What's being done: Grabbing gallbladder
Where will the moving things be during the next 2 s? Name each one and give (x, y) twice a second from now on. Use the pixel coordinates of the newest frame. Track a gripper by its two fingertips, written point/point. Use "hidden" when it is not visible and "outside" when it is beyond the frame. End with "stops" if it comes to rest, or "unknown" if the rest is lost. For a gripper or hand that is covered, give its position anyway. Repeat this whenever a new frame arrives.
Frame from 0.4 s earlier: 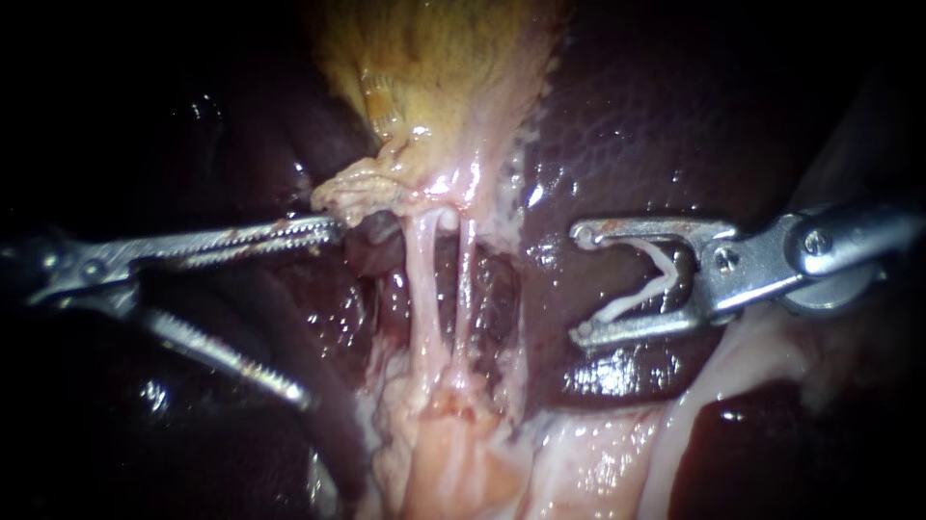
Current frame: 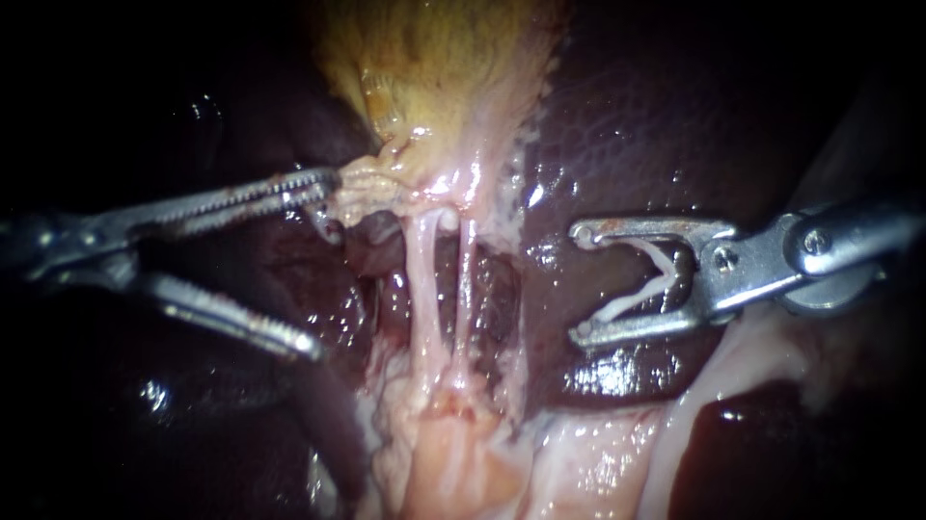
left gripper: (337, 178)/(321, 351) (352, 121)/(354, 267) (386, 165)/(392, 194) (355, 151)/(361, 175) (323, 137)/(329, 155)

